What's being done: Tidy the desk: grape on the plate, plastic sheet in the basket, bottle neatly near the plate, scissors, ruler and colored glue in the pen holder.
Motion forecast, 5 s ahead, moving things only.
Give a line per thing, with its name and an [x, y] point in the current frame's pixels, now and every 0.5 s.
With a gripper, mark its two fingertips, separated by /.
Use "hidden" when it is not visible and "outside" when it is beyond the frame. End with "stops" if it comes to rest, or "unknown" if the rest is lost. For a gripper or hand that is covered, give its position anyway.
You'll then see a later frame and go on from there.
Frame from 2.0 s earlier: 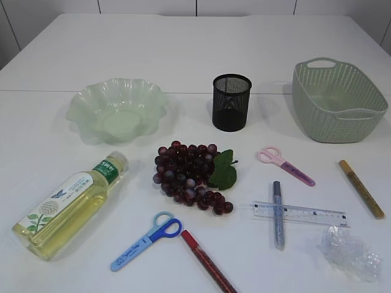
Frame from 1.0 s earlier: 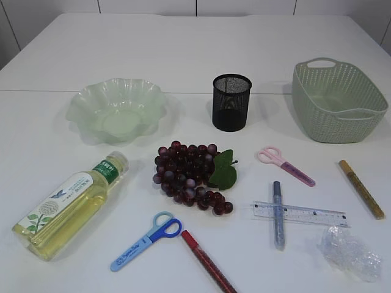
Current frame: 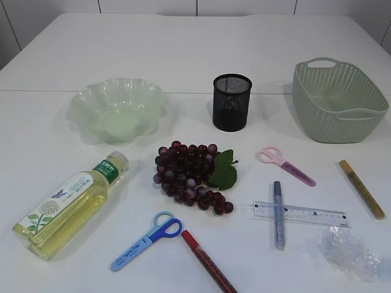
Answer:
bunch of dark red grapes: [192, 175] [192, 175] [192, 175] [192, 175] [192, 175] [192, 175] [192, 176] [190, 173] [182, 144] [168, 97] [137, 66]
robot's left gripper: outside outside/[8, 58] [143, 97]/[171, 108] [160, 123]/[185, 136] [169, 125]/[190, 140] [170, 138]/[189, 153] [172, 158]/[188, 175] [175, 163]/[182, 170] [170, 131]/[177, 135] [159, 85]/[167, 89] [124, 40]/[133, 43]

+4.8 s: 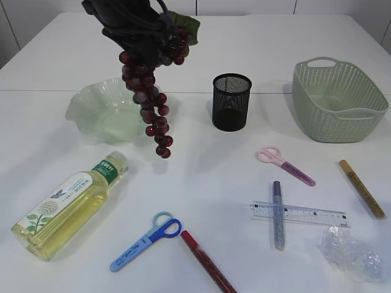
bunch of dark red grapes: [153, 74] [106, 48] [109, 58] [112, 67] [115, 78] [118, 94] [119, 104] [117, 109] [116, 113] stops
robot's left gripper: [141, 56]/[150, 60] [92, 23]/[102, 25] outside/[91, 3] [102, 46]/[111, 49] [102, 61]/[111, 63] [106, 78]/[114, 80] [107, 92]/[115, 94] [99, 92]/[112, 94] [93, 92]/[114, 95] [83, 63]/[106, 66] [72, 13]/[98, 12]

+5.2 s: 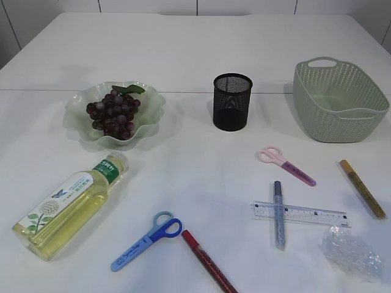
crumpled clear plastic sheet: [350, 254] [350, 254] [350, 254] [349, 253] [348, 253] [345, 250] [348, 259] [359, 234] [358, 133] [355, 69] [379, 69]
robot's right gripper: outside outside [353, 234]/[390, 230] [337, 254]/[372, 248] [331, 259]/[365, 254] [332, 251]/[353, 248] [346, 260]/[349, 259] [361, 249]/[364, 249] [360, 135]/[362, 135] [347, 51]/[350, 51] [388, 68]/[390, 68]

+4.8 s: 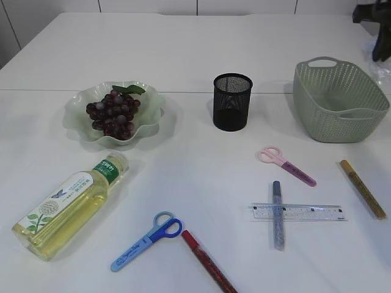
crumpled clear plastic sheet: [379, 63] [380, 77] [379, 76] [377, 70] [375, 67] [372, 65] [367, 67] [330, 106] [329, 105] stops
robot's left gripper: outside outside outside outside outside outside outside outside outside outside [27, 95]/[66, 103]
robot's right gripper: [378, 55]/[380, 56] [383, 78]/[386, 79] [379, 67]/[382, 68] [378, 65]/[381, 65] [376, 63]/[382, 64] [367, 60]/[382, 63] [364, 59]/[380, 62] [353, 57]/[379, 63] [356, 73]/[383, 79] [369, 45]/outside outside

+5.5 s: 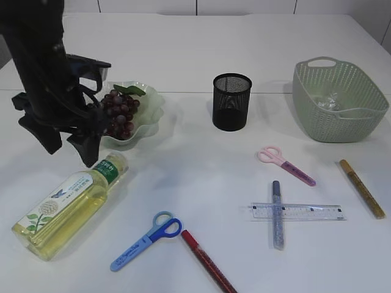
bottle of yellow tea: [69, 208] [69, 208] [69, 208] [65, 208] [56, 207] [46, 206] [30, 194] [6, 159] [6, 115] [9, 88] [28, 98]
robot's left gripper: [56, 148]/[89, 158] [62, 177]/[92, 189] [65, 191]/[94, 203] [67, 195]/[93, 206] [70, 196]/[92, 205] [61, 189]/[84, 197] [18, 192]/[47, 195] outside/[10, 143] outside/[2, 83] outside outside/[21, 60]

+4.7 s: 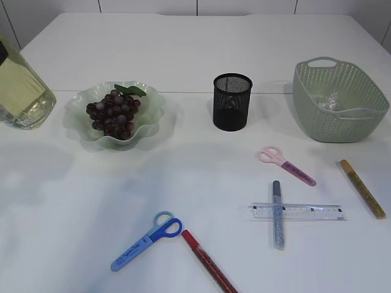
bottle of yellow tea: [11, 79] [41, 113] [58, 128] [65, 135] [70, 138] [75, 139] stops
robot's left gripper: outside [22, 94]/[48, 94] [52, 122]/[76, 122] [56, 127]/[80, 128] [61, 128]/[84, 128] [64, 132]/[87, 133] [64, 132]/[90, 133] [62, 124]/[93, 125] [48, 87]/[80, 88] [20, 45]/[52, 45] outside/[19, 58]

